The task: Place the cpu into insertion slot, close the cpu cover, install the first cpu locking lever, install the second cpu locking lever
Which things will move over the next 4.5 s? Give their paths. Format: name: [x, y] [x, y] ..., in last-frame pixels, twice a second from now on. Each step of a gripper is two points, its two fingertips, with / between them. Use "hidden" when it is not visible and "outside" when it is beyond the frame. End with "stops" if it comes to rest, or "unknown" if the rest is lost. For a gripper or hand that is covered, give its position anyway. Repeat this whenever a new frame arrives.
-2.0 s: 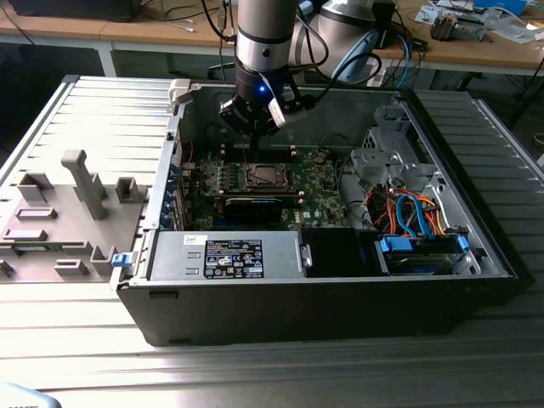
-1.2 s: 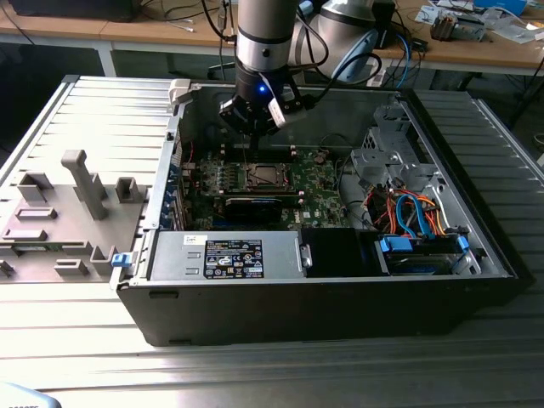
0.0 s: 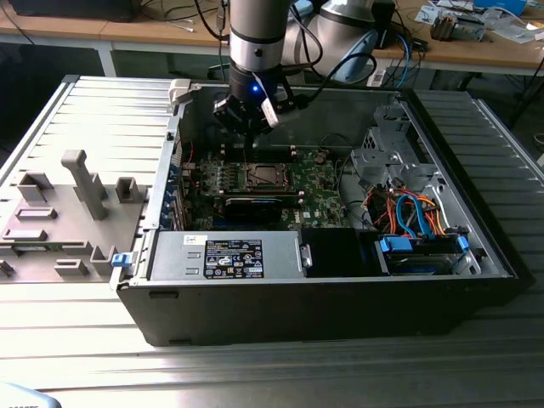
gripper: [248, 148]/[248, 148] [240, 148]/[240, 147] [235, 147]/[235, 147] [235, 146]/[234, 146] [234, 143]/[234, 143] [235, 144]/[235, 144] [237, 141]/[236, 141] stops

